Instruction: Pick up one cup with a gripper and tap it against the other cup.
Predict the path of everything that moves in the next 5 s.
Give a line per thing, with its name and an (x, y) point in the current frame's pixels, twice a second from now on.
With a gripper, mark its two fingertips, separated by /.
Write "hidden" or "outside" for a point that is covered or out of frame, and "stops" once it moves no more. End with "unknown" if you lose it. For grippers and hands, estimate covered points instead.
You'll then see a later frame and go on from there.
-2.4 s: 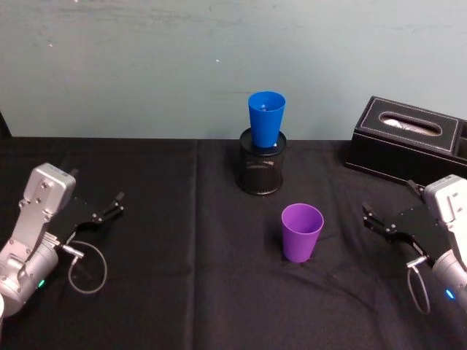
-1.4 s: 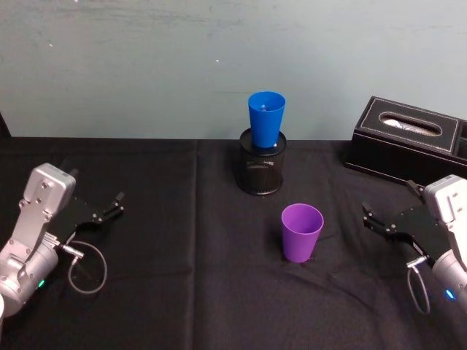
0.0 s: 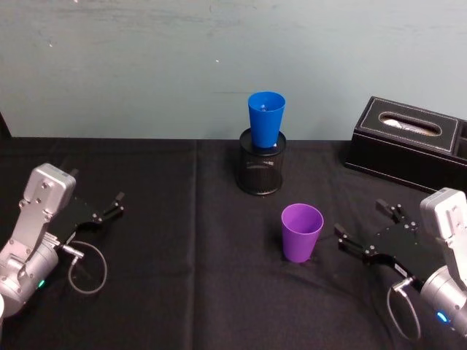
robot's right gripper: (338, 230)/(378, 206) (321, 240)/(360, 214) (301, 243)/(338, 217) (291, 243)/(327, 218) (288, 240)/(322, 216) (284, 237)/(318, 214) (280, 233)/(314, 209) (280, 233)/(314, 210) (284, 230)/(309, 212) stops

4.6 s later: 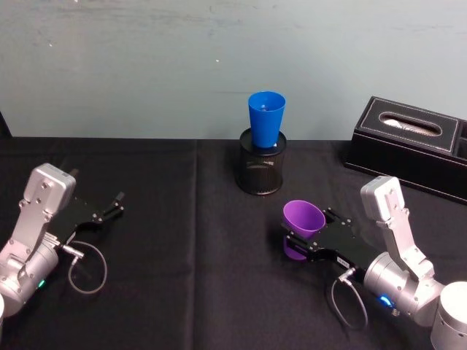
purple cup: (302, 229) (302, 229) (302, 220) (312, 203) (320, 185) (320, 185) (320, 182) (313, 162) (309, 147) (303, 137) (297, 131)
robot's right gripper: (284, 230)/(309, 212) (284, 230)/(309, 212) (284, 223)/(309, 204) (293, 204)/(320, 186) (299, 188)/(328, 169) (300, 187)/(328, 169) (300, 182)/(328, 165) (294, 162)/(321, 146) (291, 143)/(318, 128) (285, 137)/(311, 121) (278, 132)/(304, 115)

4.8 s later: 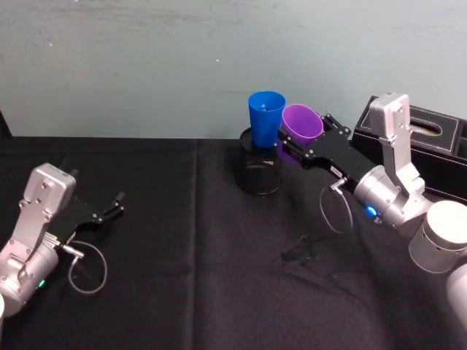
purple cup: (299, 133) (294, 129) (289, 125) (286, 125) (286, 124) (289, 129) (291, 140) (297, 152) (305, 163) (312, 174) (318, 184)
robot's right gripper: (281, 133)/(307, 117) (274, 129)/(300, 113) (269, 127)/(295, 109) (267, 125)/(293, 108) (266, 124)/(292, 106) (271, 129)/(297, 111) (271, 139)/(297, 122) (278, 152)/(303, 135) (286, 165)/(312, 148) (292, 182)/(318, 164) (299, 186)/(325, 167)

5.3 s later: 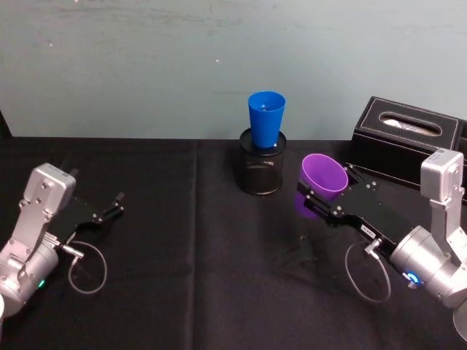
purple cup: (320, 184) (318, 192) (311, 209) (311, 208) (311, 207) (308, 213) (304, 223) (299, 231) stops
robot's right gripper: (301, 186)/(327, 167) (299, 192)/(325, 174) (292, 209)/(317, 191) (292, 209)/(317, 190) (292, 208)/(317, 190) (291, 209)/(316, 190) (286, 224)/(309, 205) (281, 234)/(304, 214) (280, 235)/(302, 214) (279, 236)/(305, 213) (277, 238)/(308, 211)

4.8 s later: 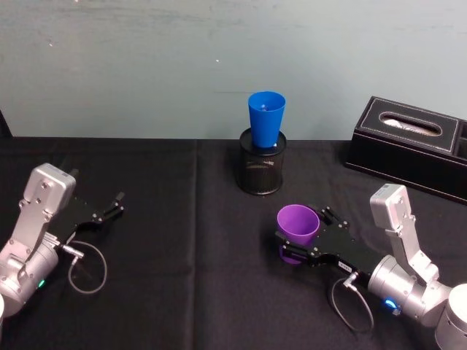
robot's right gripper: (277, 238)/(308, 211) (277, 238)/(308, 211) (278, 231)/(309, 203) (279, 224)/(310, 196) (279, 224)/(311, 195) (286, 208)/(320, 179) (287, 204)/(321, 175) (292, 202)/(326, 176) (313, 192)/(350, 175) (332, 188)/(372, 175) (330, 197)/(370, 183)

